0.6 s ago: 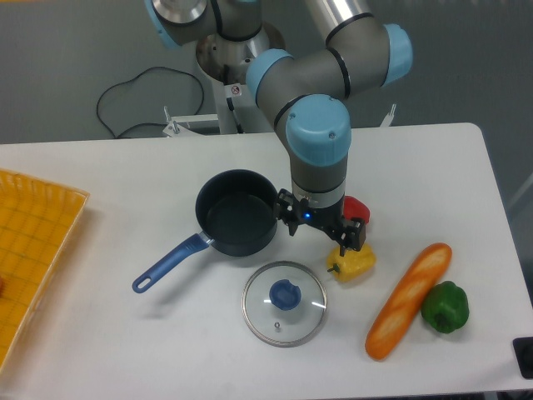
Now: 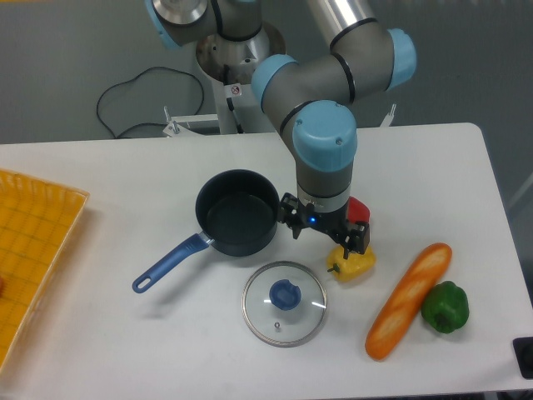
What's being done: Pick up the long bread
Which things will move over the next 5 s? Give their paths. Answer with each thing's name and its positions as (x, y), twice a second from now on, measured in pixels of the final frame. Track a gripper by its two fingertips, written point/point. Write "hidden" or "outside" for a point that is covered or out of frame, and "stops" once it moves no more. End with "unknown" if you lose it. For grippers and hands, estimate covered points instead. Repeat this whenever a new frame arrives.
gripper: (346, 253)/(300, 235) (354, 257)/(308, 240) (373, 275)/(326, 262) (386, 294)/(337, 281) (402, 310)/(354, 297) (421, 298)/(375, 284) (439, 279)/(394, 265) (448, 264)/(406, 250) (456, 258)/(417, 244) (453, 261)/(416, 247) (449, 263)/(416, 250)

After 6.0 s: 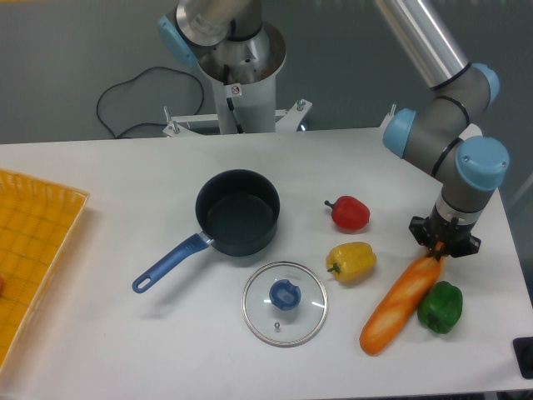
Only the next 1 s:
long bread loaf: (401, 302) (402, 294) (389, 274)
gripper: (436, 258)/(429, 255) (439, 249)/(433, 246) (427, 229)/(420, 226)

